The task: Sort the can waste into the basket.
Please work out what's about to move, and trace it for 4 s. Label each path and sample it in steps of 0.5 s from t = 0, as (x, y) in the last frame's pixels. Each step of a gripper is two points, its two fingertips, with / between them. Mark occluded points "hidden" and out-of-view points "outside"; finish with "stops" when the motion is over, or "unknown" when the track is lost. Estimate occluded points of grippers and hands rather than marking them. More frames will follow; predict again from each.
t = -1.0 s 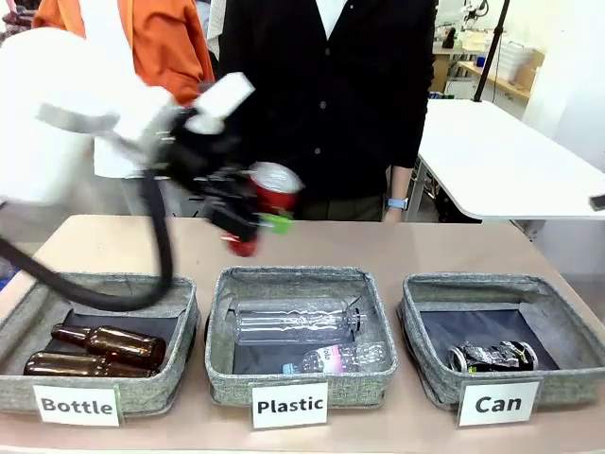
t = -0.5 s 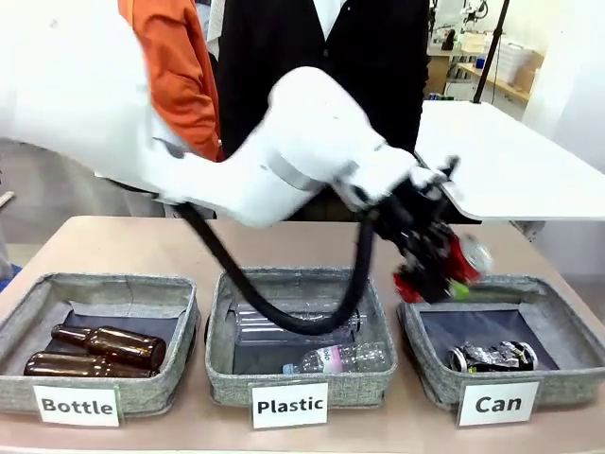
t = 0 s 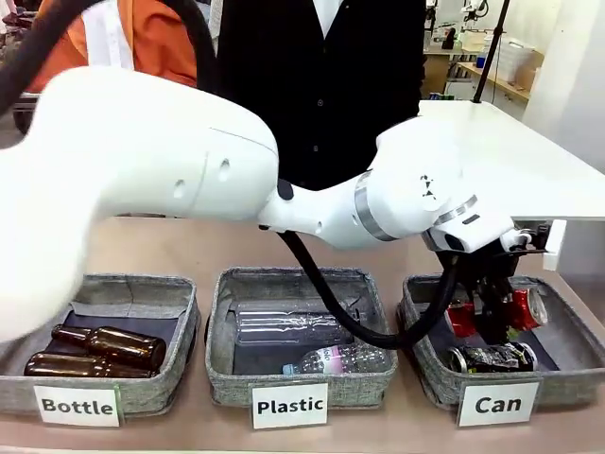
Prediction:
red can: (496, 313) (501, 330) (505, 347) (510, 364) stops
black patterned can: (493, 358) (487, 352) (482, 346) (477, 340) stops
robot's left gripper: (512, 342)/(512, 342) (514, 359)/(521, 330) (507, 349)/(515, 317) (501, 312)/(505, 279) (395, 253)/(387, 229) (229, 206)/(224, 201) (124, 210)/(130, 226) stops
robot's right gripper: outside outside outside outside outside (464, 230)/(460, 190) (441, 200)/(442, 156) stops

